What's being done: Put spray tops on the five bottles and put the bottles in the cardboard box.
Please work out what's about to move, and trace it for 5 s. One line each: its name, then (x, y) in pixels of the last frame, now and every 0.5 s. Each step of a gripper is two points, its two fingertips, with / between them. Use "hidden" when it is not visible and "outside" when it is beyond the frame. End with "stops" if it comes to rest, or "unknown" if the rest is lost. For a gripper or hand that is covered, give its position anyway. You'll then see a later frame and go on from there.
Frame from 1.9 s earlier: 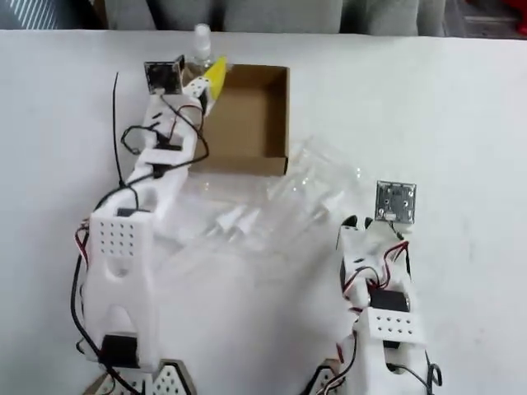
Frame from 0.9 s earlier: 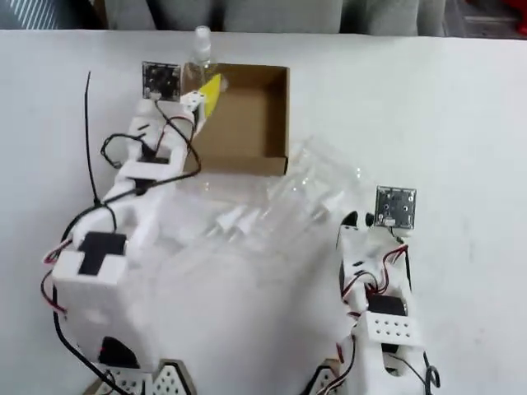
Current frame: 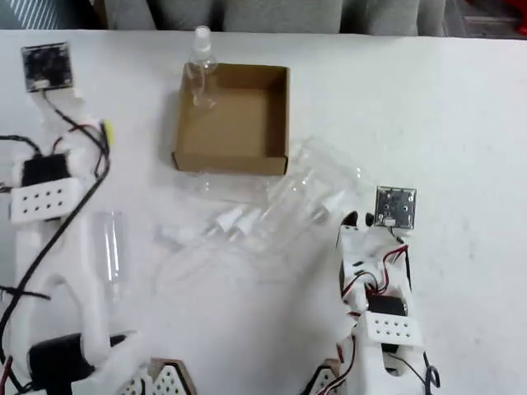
clear plastic bottle: (110, 255) (110, 255) (110, 255) (110, 253) (105, 239) (100, 216) (109, 204) (112, 193) (112, 191) (118, 202) (117, 202)
left gripper: (72, 126)/(108, 121) (85, 210)/(113, 214) (92, 240)/(138, 244) (93, 239)/(143, 246) (90, 222)/(132, 234) (88, 194)/(119, 209) (101, 185)/(138, 202) (103, 179)/(145, 192) (97, 188)/(138, 190) (101, 209)/(132, 204) (104, 219)/(130, 214)

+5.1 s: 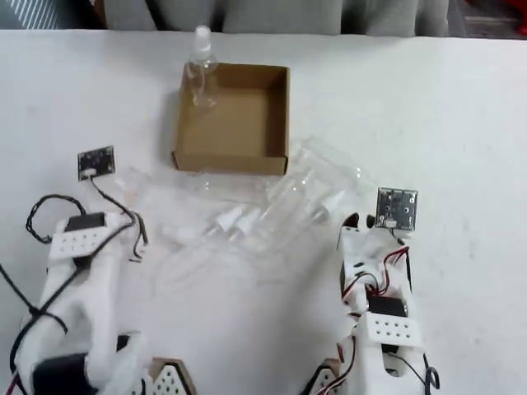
clear plastic bottle: (117, 202) (110, 197) (99, 175) (95, 184) (91, 187) (91, 187) (92, 188) (93, 188) (93, 188) (99, 184) (117, 178)
left gripper: (105, 221)/(130, 216) (91, 210)/(110, 205) (58, 187)/(76, 177) (55, 183)/(77, 172) (54, 183)/(95, 165) (55, 184)/(96, 161) (56, 185)/(98, 158) (60, 187)/(101, 160) (63, 188)/(99, 168) (76, 183)/(109, 173) (103, 178)/(137, 173)

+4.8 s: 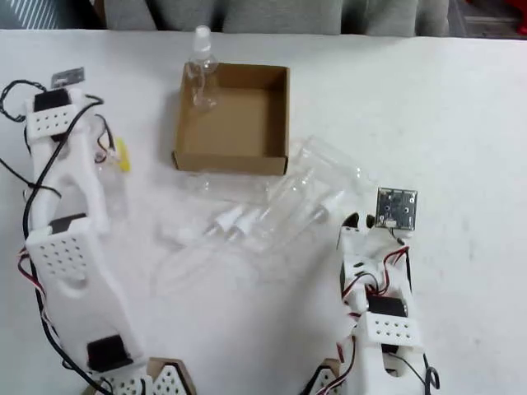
clear plastic bottle: (110, 178) (129, 178) (133, 181) (133, 181) (131, 180) (122, 170) (114, 159) (117, 173) (117, 178) (106, 160) (96, 150)
left gripper: (95, 177)/(128, 171) (114, 179)/(149, 175) (114, 178)/(161, 168) (111, 176)/(159, 165) (113, 180)/(154, 173) (105, 173)/(143, 166) (97, 165)/(132, 159) (101, 176)/(136, 171) (99, 172)/(136, 167) (87, 144)/(124, 137) (73, 130)/(114, 121)

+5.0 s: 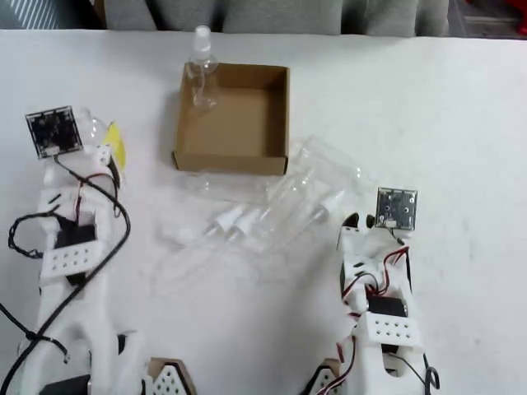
clear plastic bottle: (96, 150) (91, 150) (26, 166) hidden hidden hidden hidden hidden (18, 171) (100, 171) (189, 197)
white spray top: (178, 238) (178, 238) (178, 238) (178, 238) hidden hidden hidden hidden hidden (278, 113) (276, 81)
white spray top: (224, 223) (224, 223) (224, 223) hidden hidden hidden hidden hidden (242, 202) stops
white spray top: (242, 225) (242, 225) (242, 225) (242, 225) hidden hidden hidden hidden hidden (262, 205) (262, 205)
left gripper: (73, 130)/(114, 121) (66, 132)/(110, 118) (0, 150)/(42, 131) (0, 193)/(0, 165) (0, 200)/(0, 170) (0, 207)/(0, 176) (0, 213)/(0, 181) (0, 206)/(3, 177) (0, 165)/(20, 147) (82, 141)/(119, 137) (175, 169)/(223, 178)
right gripper: (357, 213)/(370, 215) (357, 213)/(370, 215) (347, 186)/(361, 187) (200, 251)/(209, 239) (192, 249)/(202, 234) (184, 247)/(194, 230) (178, 245)/(188, 227) (181, 233)/(191, 219) (206, 182)/(221, 169) (242, 136)/(270, 123) (252, 81)/(291, 64)

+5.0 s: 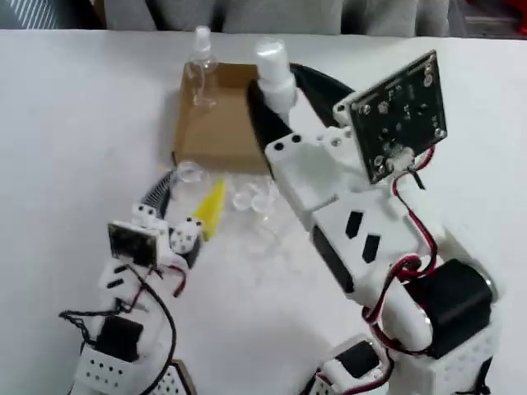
white spray top: (276, 81) (198, 61) (198, 78) (198, 105) (198, 132) (198, 159) (196, 160) (194, 161) (195, 164) stops
left gripper: (175, 169)/(223, 178) (184, 176)/(227, 190) stops
right gripper: (252, 81)/(291, 64) (173, 59)/(209, 39) (172, 74)/(210, 59) (174, 102)/(210, 88) (177, 130)/(210, 117) (179, 158)/(210, 146) (176, 158)/(208, 149) (174, 158)/(205, 151) (176, 163)/(206, 155) (178, 170)/(219, 150) (193, 167)/(229, 146)

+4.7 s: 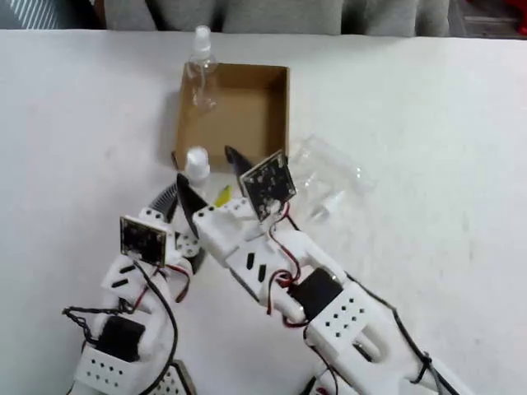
clear plastic bottle: (194, 203) (195, 203) (196, 203) (195, 203) (194, 203) (180, 183) (163, 161) (158, 126) (186, 97) (198, 97) (199, 103)
white spray top: (197, 167) (198, 167) (199, 167) (198, 167) (195, 168) (170, 164) (140, 157) (135, 109) (179, 56) (195, 61) (198, 69)
left gripper: (184, 177)/(230, 185) (184, 177)/(228, 188) (184, 176)/(226, 190) (184, 176)/(227, 190) (183, 176)/(229, 185) (165, 156)/(213, 164) (144, 133)/(195, 139) (138, 94)/(193, 99) (168, 69)/(217, 71) (183, 73)/(224, 74) (185, 79)/(223, 81)
right gripper: (179, 173)/(226, 146) (202, 163)/(231, 146) (226, 152)/(236, 146) (228, 145)/(234, 142) (234, 140)/(240, 138) (293, 178)/(300, 175) (341, 209)/(348, 204) stops

